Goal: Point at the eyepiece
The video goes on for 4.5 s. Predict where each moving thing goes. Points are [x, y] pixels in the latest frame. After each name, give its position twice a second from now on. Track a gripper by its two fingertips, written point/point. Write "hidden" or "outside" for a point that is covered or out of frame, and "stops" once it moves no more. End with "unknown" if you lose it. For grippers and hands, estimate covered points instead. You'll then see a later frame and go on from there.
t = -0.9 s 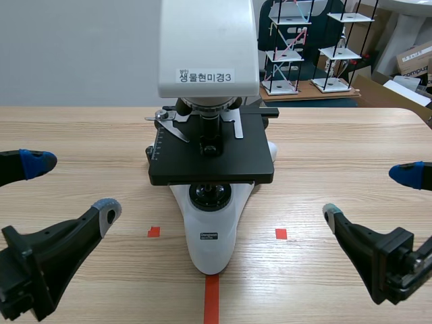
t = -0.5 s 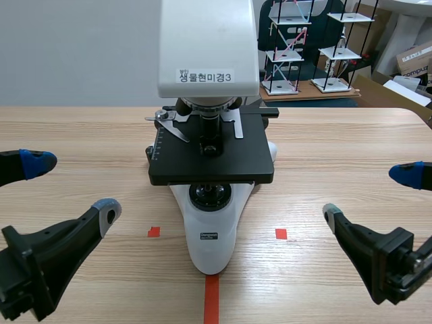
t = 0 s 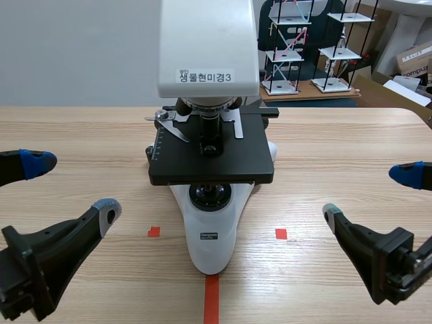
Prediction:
robot's right gripper: [340, 207]/[401, 171] [371, 179]/[371, 178] [357, 27]/[357, 27] outside outside outside outside stops

